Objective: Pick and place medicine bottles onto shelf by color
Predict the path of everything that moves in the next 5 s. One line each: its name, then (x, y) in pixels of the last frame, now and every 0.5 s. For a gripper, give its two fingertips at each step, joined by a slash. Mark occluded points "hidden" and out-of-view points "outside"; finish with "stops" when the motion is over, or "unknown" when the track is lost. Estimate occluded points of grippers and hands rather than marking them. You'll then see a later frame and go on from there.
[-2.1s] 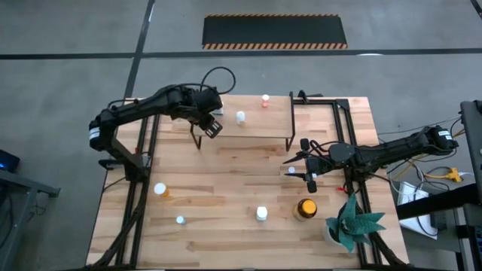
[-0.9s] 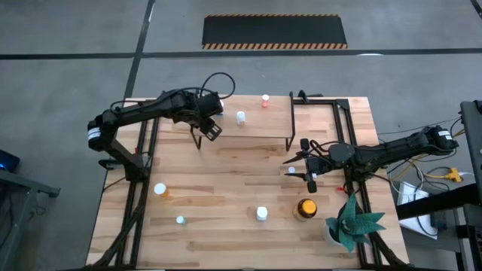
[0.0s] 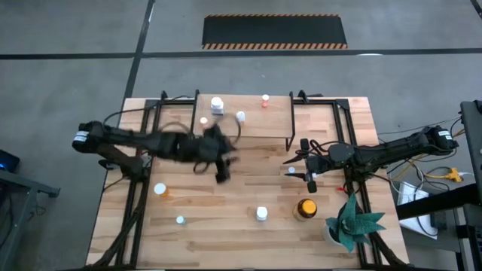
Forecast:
robot's left gripper: (238, 150)/(240, 157) (245, 172)/(244, 180) (245, 171)/(244, 179) (245, 171)/(244, 179) (242, 167)/(241, 175) (234, 171)/(233, 178) (223, 172)/(223, 179) (218, 168)/(218, 175) (218, 168)/(217, 175) (218, 168)/(218, 175) (222, 166)/(222, 174)
robot's right gripper: (284, 173)/(283, 164) (283, 176)/(281, 163) (274, 195)/(270, 183) (267, 211)/(263, 197) (261, 210)/(265, 199) (264, 217)/(273, 209) (260, 214)/(271, 208) (256, 213)/(267, 207) (256, 215)/(266, 209) (258, 217)/(264, 211) (264, 204)/(264, 195)

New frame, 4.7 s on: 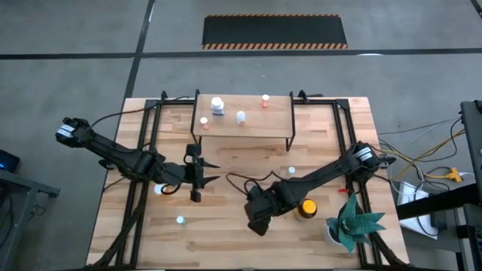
white bottle with blue label: hidden hidden (264, 136) (281, 195) (285, 219) (288, 219) (288, 218) (288, 218) hidden hidden hidden
robot's left gripper: (220, 168)/(220, 175) (222, 165)/(223, 173) (223, 163)/(223, 172) (223, 163)/(224, 171) (224, 163)/(224, 171) (224, 164)/(225, 172) (227, 167)/(227, 175) (229, 171)/(229, 179) stops
robot's right gripper: (259, 216)/(263, 209) (261, 184)/(261, 176) (264, 129)/(264, 125) (266, 121)/(266, 121) (260, 174)/(260, 174) (280, 200)/(280, 200) (288, 223)/(288, 223) (289, 224)/(289, 224) (269, 212)/(269, 212) (274, 210)/(272, 206) (280, 209)/(271, 194)

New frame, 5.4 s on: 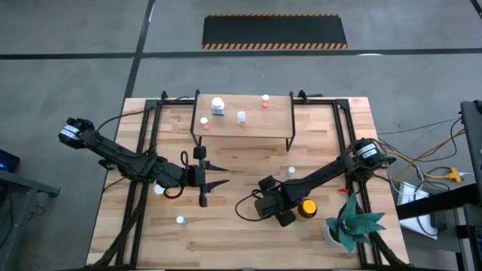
robot's left gripper: (229, 171)/(229, 179) (229, 173)/(230, 181) (237, 183)/(238, 190) (252, 200)/(252, 204) (254, 203)/(254, 203) (252, 207)/(252, 207) (250, 212)/(250, 212) (247, 213)/(247, 213) (248, 213)/(248, 213) (255, 205)/(255, 213) (258, 191)/(262, 208)
robot's right gripper: (272, 210)/(266, 198) (264, 196)/(260, 188) (262, 190)/(261, 185) (260, 182)/(260, 181) (258, 183)/(259, 177) (254, 187)/(260, 176) (254, 194)/(259, 182) (252, 199)/(257, 188) (253, 201)/(257, 188) (264, 204)/(265, 187) (267, 206)/(267, 189)

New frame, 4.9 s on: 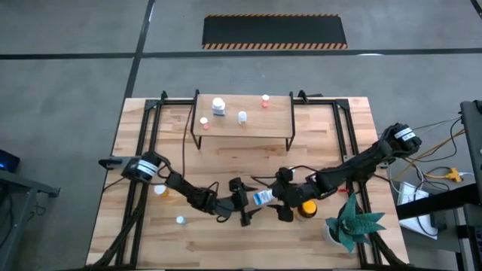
white bottle with blue label: (264, 197) (264, 197) (264, 198) (265, 198) (266, 197) (267, 196) (268, 194) (268, 188) (269, 180) (269, 173) (275, 161)
robot's left gripper: (257, 190)/(262, 207) (258, 192)/(261, 205) (257, 194)/(259, 204) (257, 197)/(261, 206) (261, 193)/(264, 203) (262, 190)/(266, 201) (262, 191)/(267, 202) (262, 185)/(266, 196) (259, 175)/(264, 186) (259, 173)/(264, 183) (253, 163)/(260, 175)
robot's right gripper: (267, 206)/(267, 189) (266, 206)/(267, 189) (266, 202)/(268, 185) (269, 196)/(273, 181) (270, 202)/(271, 187) (270, 200)/(271, 188) (271, 197)/(271, 189) (271, 191)/(272, 183) (270, 183)/(271, 174) (272, 176)/(273, 167) (277, 167)/(279, 158)

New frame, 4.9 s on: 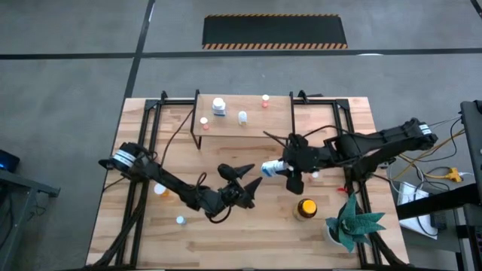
white bottle with blue label: (273, 168) (280, 135) (272, 111) (274, 111) (275, 111) (277, 111) (277, 111) hidden (277, 111) stops
robot's left gripper: (254, 165)/(261, 177) (239, 157)/(246, 173) (219, 146)/(227, 163) (217, 145)/(226, 161) (217, 145)/(226, 162) (217, 145)/(226, 162) (217, 145)/(226, 162) (217, 145)/(226, 162) (219, 147)/(228, 164) (221, 173)/(226, 190) (154, 183)/(170, 186)
robot's right gripper: (276, 171)/(277, 163) (284, 138)/(285, 130) (277, 115)/(276, 107) (279, 109)/(278, 102) (278, 113)/(275, 105) (277, 113)/(274, 102) (277, 115)/(274, 104) (275, 135)/(275, 126) (261, 183)/(261, 182) (265, 183)/(265, 183) (266, 183)/(266, 183)

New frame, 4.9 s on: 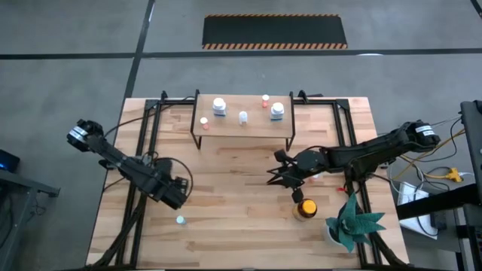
robot's left gripper: (161, 179)/(176, 182) (155, 184)/(170, 187) (154, 185)/(169, 188) (157, 189)/(168, 192) (172, 197)/(180, 201) (209, 187)/(212, 197) (230, 129)/(234, 139) (224, 116)/(229, 124) (224, 116)/(228, 124) stops

